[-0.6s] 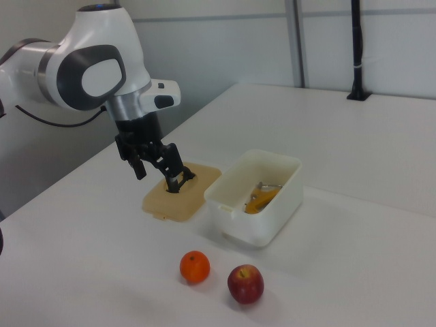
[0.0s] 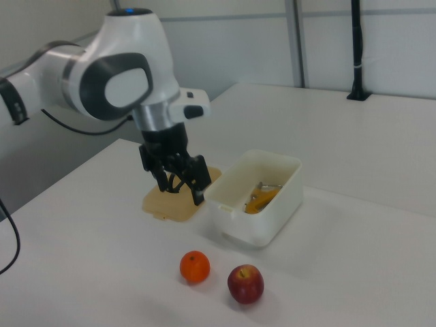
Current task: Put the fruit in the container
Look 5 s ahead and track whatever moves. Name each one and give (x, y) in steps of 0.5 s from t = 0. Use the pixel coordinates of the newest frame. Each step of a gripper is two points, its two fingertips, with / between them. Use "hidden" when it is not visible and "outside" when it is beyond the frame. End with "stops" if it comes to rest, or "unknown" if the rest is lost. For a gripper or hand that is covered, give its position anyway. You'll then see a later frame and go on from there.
red apple: (246, 284) (246, 284) (246, 284) (247, 276) (250, 240) (254, 199) (256, 205) (257, 211) stops
gripper: (200, 203)/(168, 191) (239, 250)/(204, 242) (257, 283)/(223, 275) (262, 289)/(232, 282) (266, 248)/(235, 243) (269, 207)/(240, 201) (266, 185)/(241, 177) (251, 189)/(226, 178) (204, 221)/(175, 215) (200, 257)/(171, 251) (204, 272)/(178, 266)

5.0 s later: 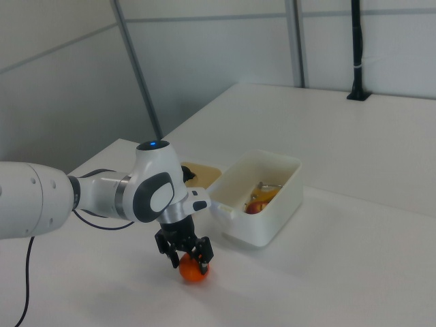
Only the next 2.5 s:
orange: (194, 266) (205, 234) (215, 202) (222, 192) (225, 200) (228, 207)
gripper: (204, 272)/(178, 266) (211, 252)/(188, 247) (221, 204)/(197, 201) (242, 189)/(221, 183) (246, 185)/(221, 176) (215, 208)/(192, 199)

